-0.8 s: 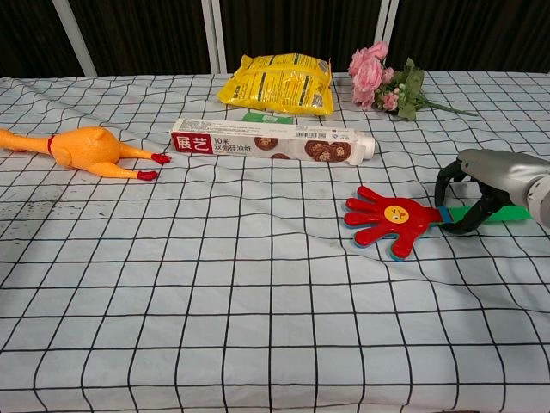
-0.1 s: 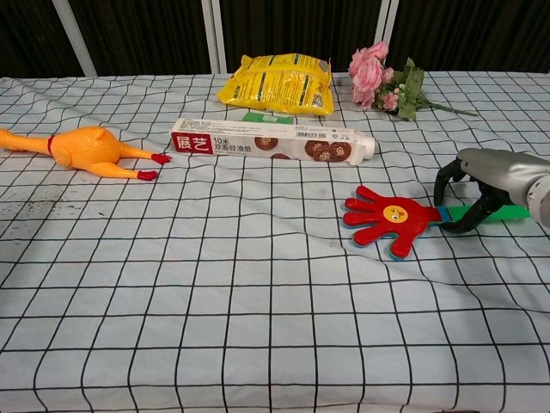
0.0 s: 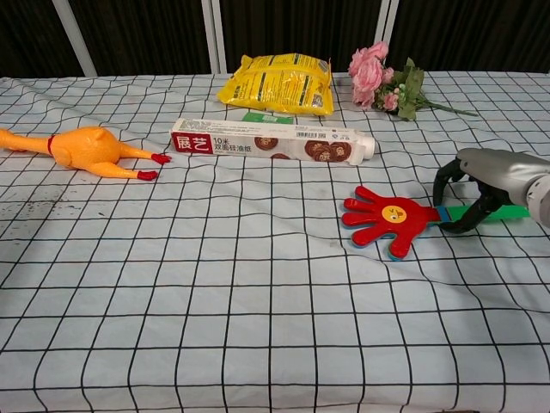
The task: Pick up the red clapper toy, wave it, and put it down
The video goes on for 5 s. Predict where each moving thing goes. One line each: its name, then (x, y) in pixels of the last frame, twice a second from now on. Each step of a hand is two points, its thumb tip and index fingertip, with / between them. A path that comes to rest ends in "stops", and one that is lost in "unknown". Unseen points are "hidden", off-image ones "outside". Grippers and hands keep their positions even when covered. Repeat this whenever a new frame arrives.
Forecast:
red hand-shaped clapper toy with green handle: (422, 218) (410, 209) (399, 197) (380, 153) (361, 114) (389, 183) (397, 41) (403, 84) (409, 130) (471, 29) (439, 133)
right five-fingered robot hand: (440, 225)/(437, 204) (429, 214)/(426, 192) (419, 202)/(416, 179) (393, 165)/(394, 144) (374, 134)/(378, 113) (407, 193)/(404, 167) (403, 64)/(413, 42) (411, 106)/(418, 83) (420, 142)/(424, 117) outside outside

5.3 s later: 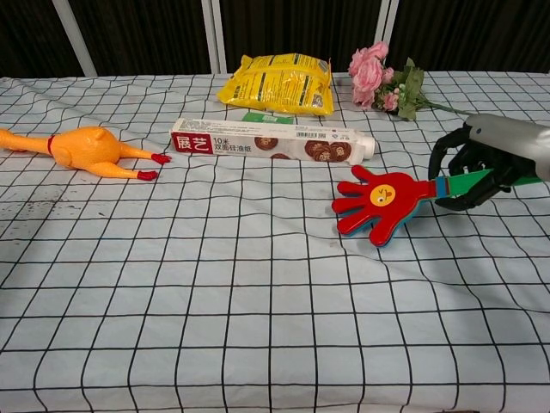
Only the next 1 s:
red hand-shaped clapper toy with green handle: (419, 195) (425, 196) (432, 216)
right five-fingered robot hand: (437, 202)/(432, 178) (441, 205)/(437, 182) (462, 225)/(443, 150)

